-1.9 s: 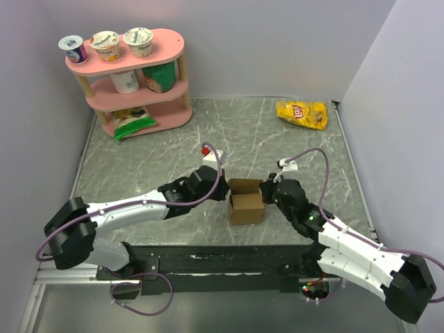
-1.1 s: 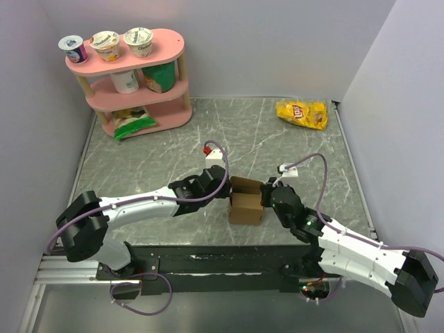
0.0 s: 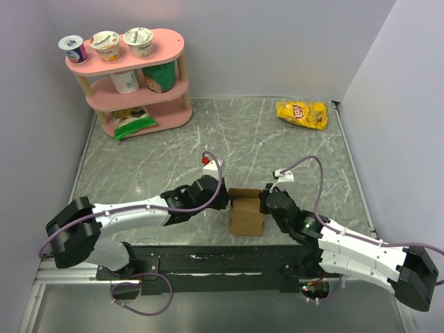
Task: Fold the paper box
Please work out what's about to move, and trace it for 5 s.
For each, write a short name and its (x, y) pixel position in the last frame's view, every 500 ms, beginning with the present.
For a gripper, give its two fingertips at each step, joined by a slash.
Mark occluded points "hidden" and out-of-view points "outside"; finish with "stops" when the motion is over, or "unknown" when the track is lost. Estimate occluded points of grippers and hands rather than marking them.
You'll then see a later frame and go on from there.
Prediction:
brown paper box: (247, 212) (245, 214) (244, 216) (244, 217) (244, 218) (244, 219) stops
robot's left gripper: (228, 197)/(230, 197) (214, 195)/(233, 201) (214, 213)/(224, 229) (226, 210)/(236, 227) (230, 211)/(239, 227) (233, 214)/(240, 227) (226, 216)/(236, 233) (232, 221)/(239, 238) stops
robot's right gripper: (260, 194)/(260, 194) (260, 196)/(260, 196) (259, 198)/(259, 198) (259, 198)/(259, 198) (260, 199)/(260, 199) (260, 198)/(260, 198) (257, 201)/(257, 201) stops

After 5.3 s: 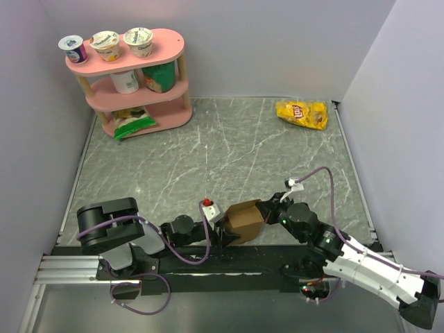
robot's left gripper: (233, 222)/(240, 235) (231, 224)/(238, 235) (230, 225)/(236, 235) (229, 225)/(234, 234) (231, 221)/(236, 233) (233, 214)/(242, 226) (233, 215)/(243, 227) (235, 217)/(247, 228) (236, 218)/(247, 230) (235, 220)/(246, 231) (236, 221)/(245, 234)
robot's right gripper: (257, 204)/(257, 204) (255, 206)/(255, 206) (254, 209)/(254, 209) (253, 215)/(259, 214) (253, 216)/(274, 212) (230, 210)/(246, 208) (230, 208)/(244, 208) (230, 211)/(240, 212) (228, 213)/(236, 214) (233, 215)/(235, 216) (238, 217)/(238, 217)

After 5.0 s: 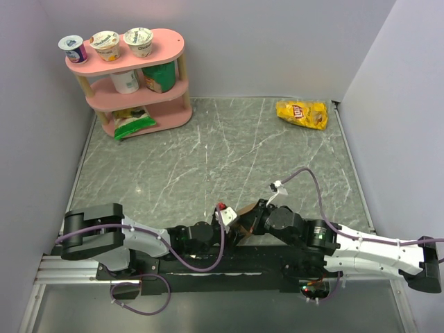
brown paper box: (243, 223) (245, 228) (249, 234) (249, 233) (249, 233) (245, 232) (240, 231) (235, 231) stops
robot's left gripper: (235, 221)/(245, 234) (239, 222)/(247, 237) (238, 230)/(244, 245) (241, 229)/(248, 244) (240, 229)/(246, 243) (239, 232)/(243, 245) (231, 232)/(235, 245) (227, 230)/(229, 245) (224, 231)/(227, 246) stops
robot's right gripper: (238, 217)/(238, 217) (242, 214)/(242, 214) (241, 216)/(241, 216) (240, 215)/(240, 215) (236, 216)/(236, 216) (233, 220)/(233, 220) (244, 220)/(263, 211) (255, 219)/(272, 212) (248, 219)/(252, 217) (245, 218)/(246, 217) (251, 215)/(258, 211)

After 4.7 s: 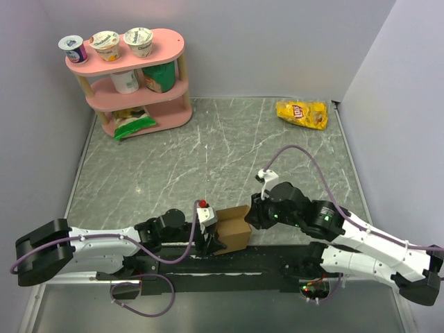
brown paper box: (232, 230) (232, 232) (232, 232) (232, 232) (230, 233) (229, 234) (227, 236) (225, 237) (224, 236) (226, 231) (228, 228)
robot's right gripper: (245, 218)/(250, 216) (250, 214)/(258, 211) (246, 213)/(249, 212) (246, 214)/(248, 214) (246, 215)/(247, 215) (245, 215)/(245, 215) (242, 219)/(242, 219) (241, 221)/(241, 221) (242, 223)/(242, 223) (245, 227)/(255, 225) (226, 216)/(241, 213)

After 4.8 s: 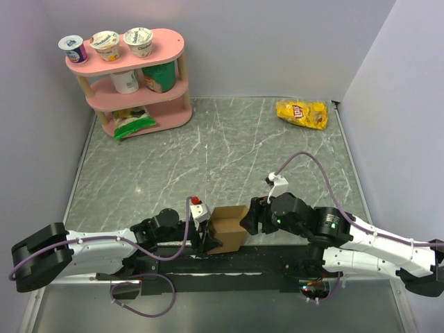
brown paper box: (228, 229) (229, 227) (230, 225) (230, 225) (231, 225) (230, 226) (230, 224) (232, 223) (235, 229) (238, 237) (239, 243)
robot's left gripper: (217, 230)/(222, 243) (219, 224)/(225, 237) (220, 222)/(227, 236) (221, 223)/(227, 237) (221, 224)/(227, 237) (221, 225)/(225, 237) (223, 223)/(227, 235) (223, 220)/(226, 233) (230, 233)/(230, 247) (229, 238)/(229, 252) (230, 244)/(227, 256)
robot's right gripper: (240, 222)/(257, 218) (215, 210)/(227, 209) (211, 213)/(219, 213) (219, 212)/(220, 212) (219, 214)/(219, 214) (217, 214)/(217, 214) (214, 217)/(220, 215) (232, 212)/(251, 204) (226, 194)/(242, 181) (235, 218)/(239, 199) (225, 226)/(225, 206)

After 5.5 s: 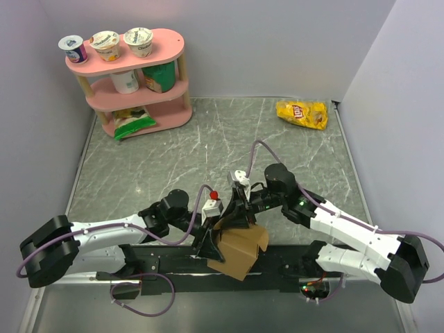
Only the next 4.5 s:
brown paper box: (239, 249) (235, 235) (232, 222) (232, 221) (232, 218) (232, 210) (232, 203) (232, 202) stops
robot's left gripper: (229, 248)/(224, 260) (228, 244)/(225, 257) (223, 223)/(225, 238) (221, 222)/(224, 237) (224, 215)/(229, 229) (217, 202)/(231, 217) (200, 214)/(216, 224) (192, 186)/(210, 195) (206, 176)/(218, 185) (212, 181)/(218, 185)
robot's right gripper: (220, 227)/(219, 221) (223, 228)/(222, 217) (238, 206)/(249, 194) (246, 204)/(248, 202) (249, 200)/(249, 200) (251, 194)/(251, 194) (252, 193)/(252, 193) (252, 192)/(252, 192) (249, 190)/(249, 190) (248, 190)/(248, 190)

